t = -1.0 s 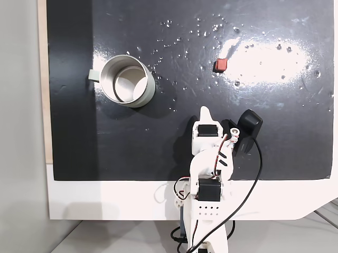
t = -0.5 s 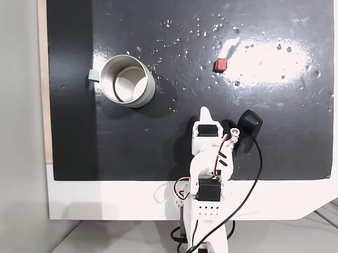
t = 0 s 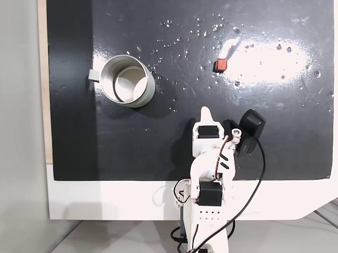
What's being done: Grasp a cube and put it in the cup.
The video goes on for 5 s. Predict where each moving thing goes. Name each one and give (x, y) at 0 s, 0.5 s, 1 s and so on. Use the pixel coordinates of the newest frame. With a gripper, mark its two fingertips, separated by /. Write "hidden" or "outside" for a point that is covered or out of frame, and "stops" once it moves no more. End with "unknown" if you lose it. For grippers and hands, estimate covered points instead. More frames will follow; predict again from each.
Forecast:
gripper: (208, 110)/(208, 110) (216, 84)/(216, 84) (229, 63)/(229, 63) (226, 70)/(226, 70) (224, 70)/(224, 53) (224, 73)/(223, 46) (225, 80)/(224, 56) (229, 71)/(228, 48) (225, 73)/(223, 52) (223, 72)/(222, 58) (224, 73)/(223, 66)

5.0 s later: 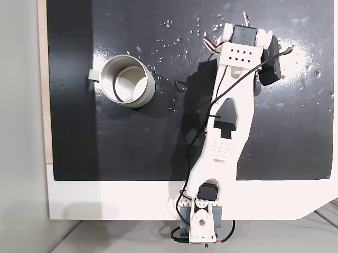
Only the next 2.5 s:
gripper: (224, 73)/(223, 66) (232, 57)/(232, 48) (235, 59)/(235, 49) (170, 55)/(167, 45) (134, 69)/(130, 61) (125, 88)/(119, 81)

